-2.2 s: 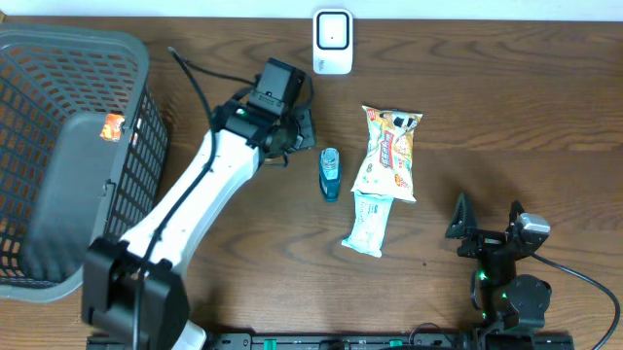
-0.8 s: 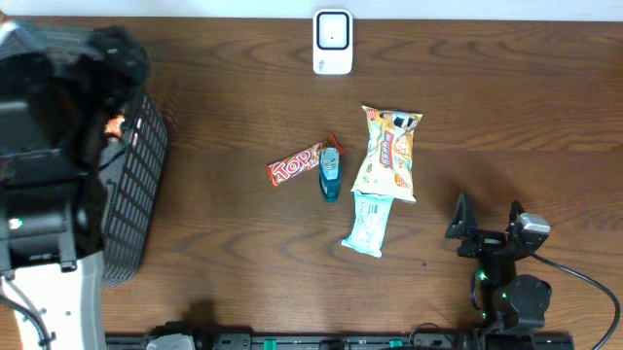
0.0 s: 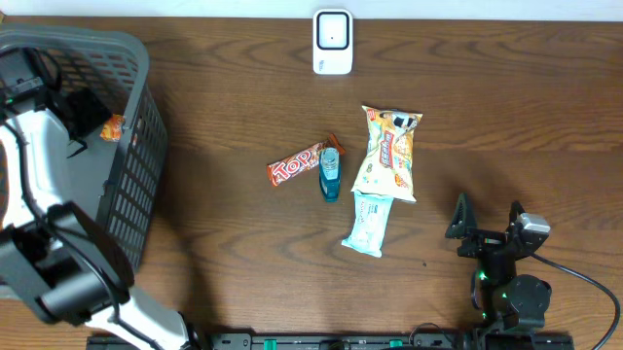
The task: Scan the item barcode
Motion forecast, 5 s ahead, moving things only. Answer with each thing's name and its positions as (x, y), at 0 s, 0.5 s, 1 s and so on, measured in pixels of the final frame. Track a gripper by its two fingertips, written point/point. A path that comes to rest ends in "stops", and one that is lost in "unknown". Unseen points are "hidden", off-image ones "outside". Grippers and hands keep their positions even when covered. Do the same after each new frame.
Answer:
small orange packet: (113, 127) hidden (117, 117) (117, 117) (117, 118) (117, 118) (117, 117) (117, 116) (113, 107) (84, 76) (144, 55)
robot's left gripper: (54, 143)/(96, 115) (78, 127)/(122, 119) (85, 122)/(122, 119) (102, 123)/(111, 122) (90, 147)/(129, 138) (81, 122)/(123, 121) (98, 116)/(138, 121) (118, 123)/(154, 129) (113, 125)/(138, 127) (57, 79)/(91, 78) (98, 53)/(136, 57)

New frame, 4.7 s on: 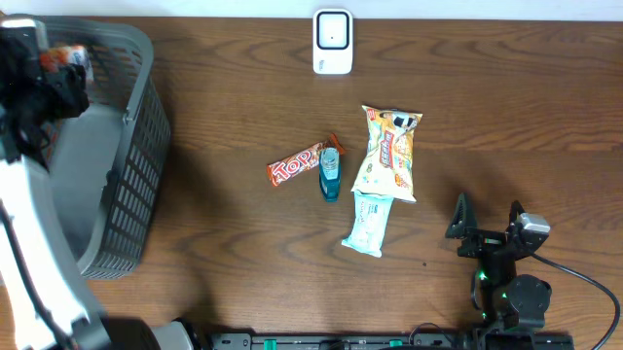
small orange packet: (66, 62) (183, 52) (342, 111) (416, 156) (433, 190) (440, 204) stops
robot's left gripper: (42, 71)/(79, 68) (172, 53)/(207, 65) (358, 111)/(382, 133) (397, 142)/(424, 150) (400, 157)/(434, 165) (387, 111)/(423, 122) outside outside/(169, 11) (40, 86)/(143, 91) (86, 118)/(179, 142) (117, 193)/(208, 239)
robot's right gripper: (463, 194)/(510, 201) (463, 194)/(510, 202) (463, 194)/(510, 202) (463, 194)/(510, 202) (463, 194)/(510, 202) (463, 194)/(510, 202) (463, 194)/(510, 201) (463, 194)/(510, 202) (462, 194)/(510, 201) (432, 203)/(455, 203) (436, 221)/(439, 199)

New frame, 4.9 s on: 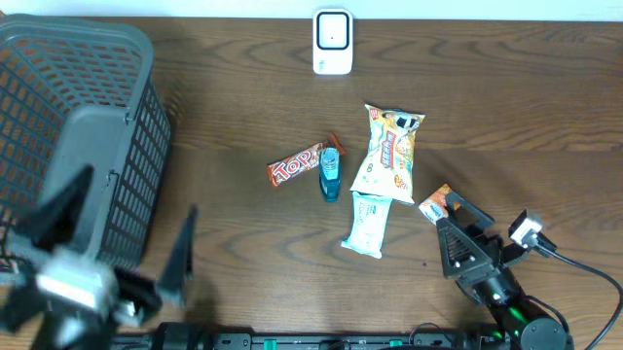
light teal wipes pack: (369, 224) (369, 224) (369, 224) (369, 224) (369, 224) (369, 224) (369, 224) (369, 224) (357, 229) (345, 234) (333, 239)
robot's left gripper: (102, 171)/(197, 210) (130, 251)/(219, 307) (132, 269)/(219, 328) (123, 256)/(216, 308) (116, 262)/(213, 314) (87, 316)/outside (64, 271)/(164, 286) (61, 264)/(159, 275) stops
robot's right gripper: (439, 219)/(445, 196) (424, 225)/(434, 207) (420, 178)/(443, 169) (400, 147)/(435, 147) (403, 170)/(442, 175) (394, 180)/(436, 187) (367, 201)/(405, 208) (337, 210)/(378, 215) (339, 209)/(376, 215) (362, 219)/(362, 219) (328, 233)/(328, 233)

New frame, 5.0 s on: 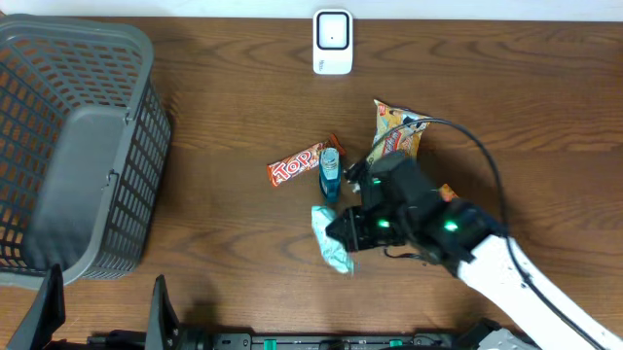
light teal wipes pack: (333, 239) (341, 228) (350, 216) (360, 182) (370, 140) (390, 114) (404, 87) (364, 39) (329, 7) (322, 4) hidden
robot's left gripper: (60, 264)/(158, 275) (60, 264)/(158, 275) (60, 264)/(158, 275) (54, 261)/(152, 263) (117, 193)/(193, 203) (161, 176)/(222, 192) (182, 186)/(234, 200) (191, 206)/(238, 215) (194, 216)/(239, 224) (199, 234)/(243, 239) (200, 237)/(243, 242)
robot's right gripper: (328, 233)/(328, 233) (316, 256)/(316, 256) (346, 205)/(346, 205) (359, 167)/(359, 167) (366, 134)/(366, 134) (392, 102)/(392, 102) (405, 82)/(405, 82) (355, 43)/(355, 43) (331, 7)/(331, 7) (338, 14)/(338, 14) (476, 6)/(476, 6)

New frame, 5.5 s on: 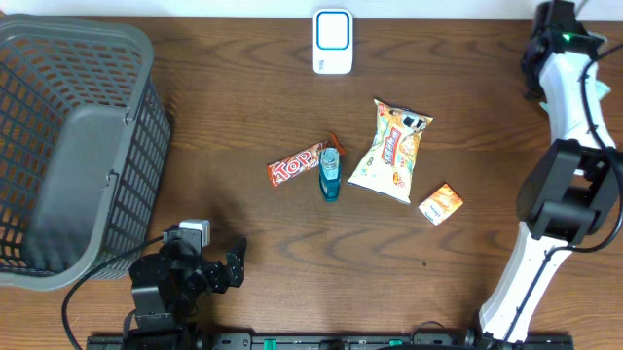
light teal wipes pack: (575, 91) (574, 123) (575, 138) stops
yellow and white snack bag: (391, 152) (391, 152) (391, 152) (391, 152) (391, 152) (391, 152) (391, 152) (389, 149) (383, 143) (382, 135) (380, 120)
robot's right gripper: (579, 95)/(579, 95) (580, 115)/(580, 115) (601, 130)/(620, 148) (523, 119)/(557, 149) (439, 92)/(481, 116) (344, 123)/(385, 127) (356, 124)/(394, 129) (374, 157)/(395, 158) (391, 157)/(391, 157) (370, 144)/(370, 144) (371, 116)/(371, 116)

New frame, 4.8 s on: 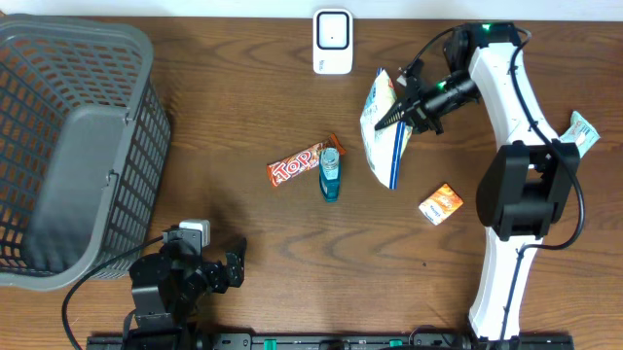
yellow and white snack bag: (386, 128) (372, 108) (401, 98) (415, 105) (402, 86) (361, 33) (334, 5) (329, 2) hidden (481, 52) (559, 127)
robot's right gripper: (378, 128)/(378, 128) (367, 100)/(367, 100) (390, 88)/(390, 88) (407, 120)/(408, 120) (404, 105)/(404, 105) (343, 28)/(343, 28) (327, 13)/(327, 13) (328, 7)/(328, 7) (364, 23)/(364, 23) (499, 71)/(499, 71) (565, 129)/(565, 129)

